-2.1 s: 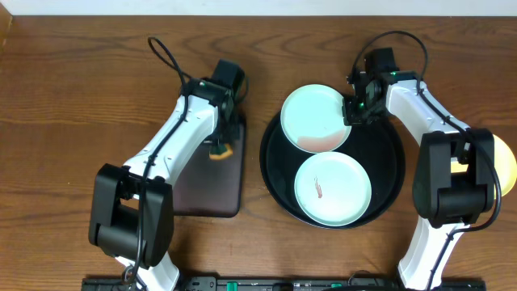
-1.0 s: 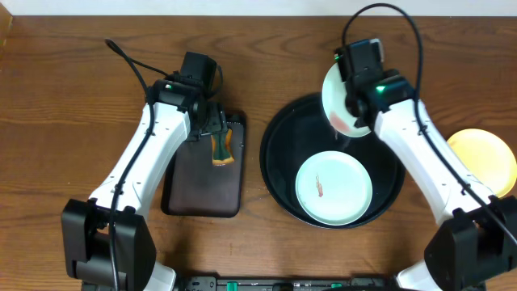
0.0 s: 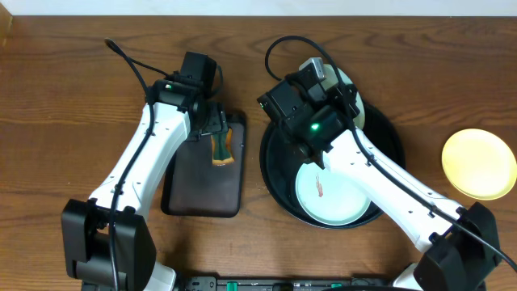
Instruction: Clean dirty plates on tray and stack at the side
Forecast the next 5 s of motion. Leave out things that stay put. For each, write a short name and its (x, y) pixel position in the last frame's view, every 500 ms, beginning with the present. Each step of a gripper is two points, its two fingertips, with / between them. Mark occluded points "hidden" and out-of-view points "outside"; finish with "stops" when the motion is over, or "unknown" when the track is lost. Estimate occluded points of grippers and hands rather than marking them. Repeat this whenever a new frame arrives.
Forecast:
pale green plate with pink liquid: (336, 102) (335, 102) (376, 120) (428, 143) (479, 167) stops
pale green plate with red streak: (333, 188) (333, 188) (333, 188) (333, 188) (333, 188) (333, 188) (333, 188) (326, 169) (324, 150) stops
robot's left gripper: (188, 122)/(220, 118) (188, 122)/(220, 118) (188, 122)/(220, 118) (188, 122)/(220, 118) (188, 122)/(220, 118) (188, 122)/(220, 118) (188, 122)/(220, 118) (188, 122)/(220, 118) (188, 128)/(220, 122) (189, 137)/(220, 132) (197, 130)/(228, 125)
robot's right gripper: (354, 88)/(354, 88) (355, 87)/(355, 87) (391, 101)/(391, 101) (492, 156)/(492, 156) (505, 179)/(511, 194) (402, 140)/(417, 147) (363, 167)/(375, 168) (360, 164)/(360, 164) (360, 141)/(360, 141) (355, 150)/(369, 152) (355, 147)/(355, 147)

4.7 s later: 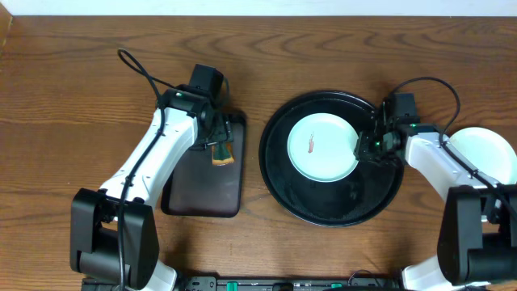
green and yellow sponge: (222, 147) (222, 148) (222, 150) (221, 153) (220, 156) (219, 159) (219, 161) (219, 161) (226, 157) (257, 133) (288, 109)
robot's left gripper: (193, 134)/(225, 129) (199, 132)/(228, 127) (221, 139)/(225, 138) (215, 146)/(225, 145) (222, 158)/(228, 158) (218, 156)/(225, 155) (213, 142)/(222, 141) (213, 141)/(226, 140) (217, 154)/(225, 153) (223, 137)/(224, 137) (292, 106)/(294, 106)
robot's right gripper: (355, 152)/(367, 155) (353, 147)/(353, 147) stops

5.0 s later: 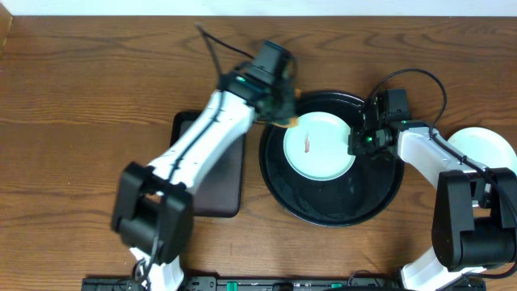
green and yellow sponge: (288, 109) (294, 126) (301, 138) (305, 133) (305, 134) (302, 138) (295, 147) (299, 155) (296, 152) (251, 135) (213, 126)
robot's left gripper: (292, 106)/(294, 106) (322, 143)/(324, 143) (294, 132)/(295, 132) (319, 133)/(321, 133) (303, 141)/(304, 141) (290, 129)/(292, 129) (290, 145)/(291, 145) (323, 151)/(325, 151) (290, 150)/(291, 150) (265, 109)/(266, 109) (207, 122)/(209, 122)

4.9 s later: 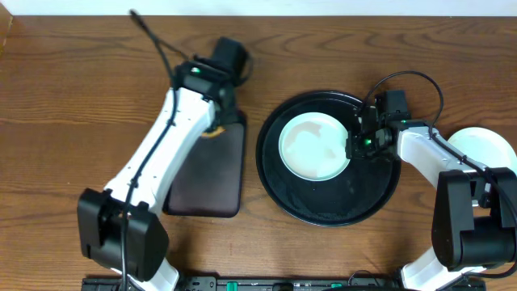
pale green plate with red streak: (315, 146) (319, 149) (327, 141) (333, 125) (329, 123) (329, 122) (327, 118) (327, 116) (365, 121) (427, 130) (478, 140)
green and yellow sponge: (214, 122) (208, 144) (204, 158) stops
robot's left gripper: (215, 111)/(216, 111) (191, 142)/(210, 140) (178, 128)/(212, 121) stops
robot's right gripper: (349, 150)/(349, 150) (347, 149)/(347, 149) (369, 124)/(369, 124) (368, 115)/(368, 115) (350, 110)/(350, 110) (348, 108)/(348, 108) (347, 104)/(347, 104) (348, 104)/(348, 104) (385, 108)/(385, 108) (451, 120)/(451, 120) (512, 177)/(512, 177)

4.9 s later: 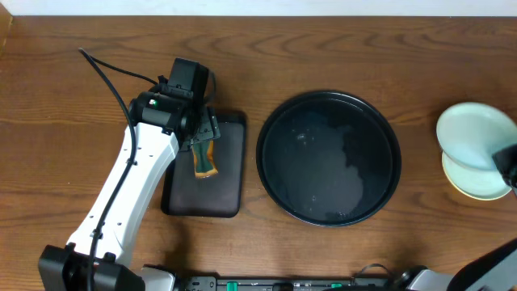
pale green plate with red streak: (477, 137) (479, 153) (480, 162) stops
robot's left gripper: (178, 128)/(212, 121) (178, 128)/(212, 121) (178, 128)/(212, 121) (178, 128)/(212, 121) (178, 128)/(213, 121) (178, 128)/(213, 121) (178, 128)/(212, 121) (179, 127)/(214, 121) (137, 102)/(179, 94) (118, 157)/(156, 148) (124, 168)/(159, 159)
robot's right gripper: (512, 166)/(512, 166) (507, 147)/(515, 166) (395, 112)/(429, 122) (381, 126)/(419, 125) (378, 165)/(425, 156) (378, 167)/(423, 162) stops

